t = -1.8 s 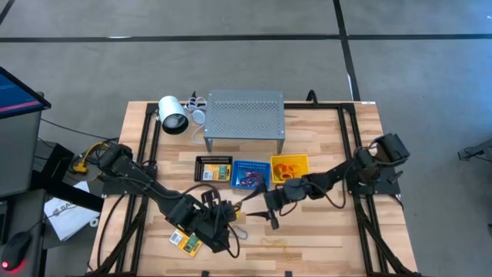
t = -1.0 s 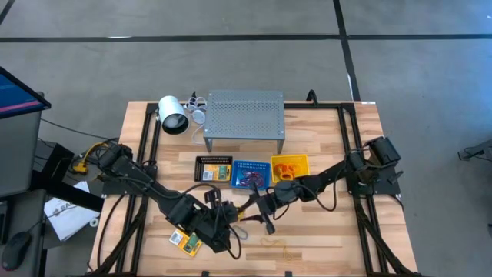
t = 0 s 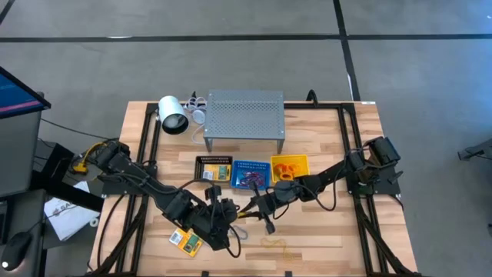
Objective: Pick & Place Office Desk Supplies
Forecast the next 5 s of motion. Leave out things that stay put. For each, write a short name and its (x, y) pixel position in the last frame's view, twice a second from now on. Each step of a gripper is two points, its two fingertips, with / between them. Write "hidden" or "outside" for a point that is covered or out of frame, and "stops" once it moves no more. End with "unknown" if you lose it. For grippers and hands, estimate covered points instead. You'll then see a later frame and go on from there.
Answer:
yellow stationery packet: (235, 215) (227, 193) (219, 171) (215, 168) stops
robot's left gripper: (233, 215)/(234, 219) (217, 198)/(219, 207) (207, 201)/(208, 210) (205, 199)/(207, 208) (202, 199)/(204, 208) (202, 198)/(204, 207) (202, 198)/(204, 207) (202, 198)/(203, 206) (199, 194)/(201, 202) (197, 182)/(200, 190) (188, 162)/(192, 168)
robot's right gripper: (238, 217)/(238, 215) (236, 205)/(236, 203) (225, 175)/(225, 173) (214, 169)/(214, 167) (215, 170)/(215, 168) (218, 170)/(218, 168) (218, 172)/(218, 167) (212, 173)/(212, 161) (233, 174)/(231, 160) (280, 179)/(275, 164) (289, 179)/(285, 164)

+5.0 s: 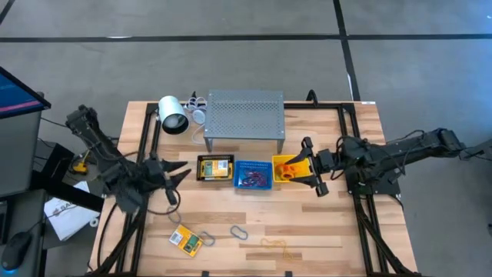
robot's left gripper: (188, 162)/(192, 168) (204, 174)/(203, 182) (195, 188)/(193, 194) (192, 193)/(189, 200) (184, 205)/(182, 212) (178, 209)/(176, 215) stops
robot's right gripper: (289, 179)/(285, 164) (287, 177)/(283, 163) (288, 177)/(284, 163) (288, 179)/(284, 166) (273, 189)/(269, 175) (269, 197)/(264, 184) (272, 206)/(266, 192) stops

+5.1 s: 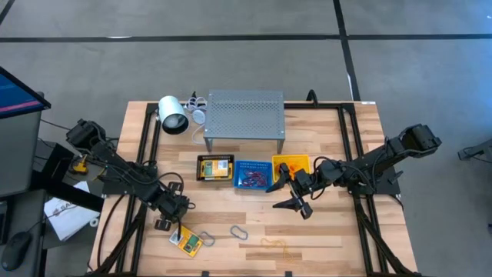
gray rubber band: hidden hidden hidden (193, 216) (214, 194) (229, 183) (232, 182) (233, 184) stops
robot's left gripper: (177, 209)/(176, 215) (177, 210)/(175, 216) (177, 212)/(176, 214) (185, 214)/(185, 214) (217, 190)/(217, 190) (231, 180)/(231, 180) (235, 176)/(235, 176) (235, 180)/(235, 180) (233, 184)/(233, 184) (234, 180)/(234, 180) (234, 178)/(234, 179)
robot's right gripper: (272, 206)/(266, 193) (273, 209)/(267, 196) (273, 209)/(267, 196) (272, 206)/(266, 192) (265, 197)/(262, 183) (243, 201)/(241, 188) (236, 201)/(235, 187) stops

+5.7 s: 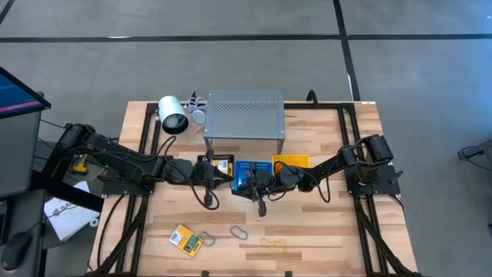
gray rubber band: (233, 188) (233, 189) (237, 186) (245, 178) (248, 178) (248, 179) stops
robot's left gripper: (235, 178)/(235, 178) (235, 177)/(235, 186) (228, 171)/(228, 186) (222, 170)/(221, 184) stops
robot's right gripper: (232, 192)/(232, 192) (231, 191)/(231, 191) (234, 183)/(234, 183) (242, 175)/(242, 175) (248, 173)/(248, 173) (252, 175)/(252, 175) (248, 178)/(248, 178) (247, 184)/(248, 179) (248, 180)/(251, 170) (254, 189)/(254, 178) (258, 189)/(259, 177)

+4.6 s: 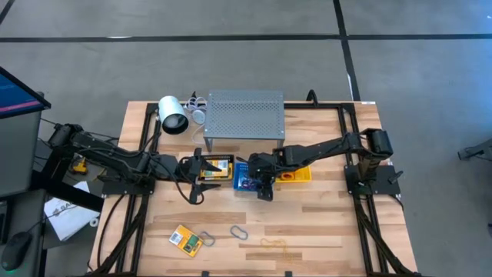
robot's left gripper: (222, 171)/(221, 184) (222, 170)/(222, 184) (221, 168)/(220, 182) (221, 168)/(220, 182) (222, 168)/(220, 182) (199, 181)/(192, 196) (205, 201)/(197, 213) (214, 208)/(208, 220) (211, 221)/(206, 232) (203, 229)/(201, 239) (202, 223)/(202, 234)
robot's right gripper: (255, 190)/(256, 178) (258, 189)/(259, 177) (238, 191)/(237, 178) (234, 190)/(235, 178) (229, 194)/(229, 182) (246, 209)/(240, 193) (291, 218)/(282, 203) (280, 222)/(272, 208) stops

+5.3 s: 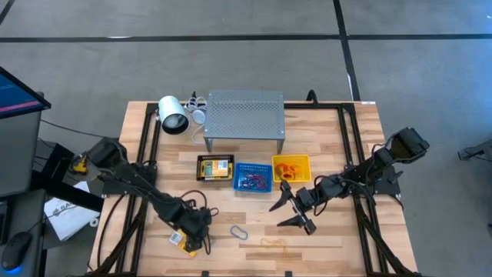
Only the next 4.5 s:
gray rubber band: (207, 239) hidden hidden hidden hidden hidden (211, 237) (219, 189) (236, 178) (249, 180)
robot's left gripper: (198, 225)/(199, 236) (201, 227)/(203, 238) (202, 230)/(204, 238) (201, 232)/(202, 240) (200, 233)/(201, 238) (200, 235)/(200, 236) (204, 235)/(204, 235) (217, 208)/(217, 208) (238, 182)/(238, 182) (247, 171)/(247, 171)
robot's right gripper: (277, 225)/(269, 212) (277, 225)/(269, 212) (277, 225)/(269, 212) (277, 225)/(269, 212) (277, 225)/(269, 212) (276, 225)/(269, 212) (276, 225)/(269, 212) (274, 221)/(267, 207) (268, 207)/(265, 193) (269, 194)/(269, 180)

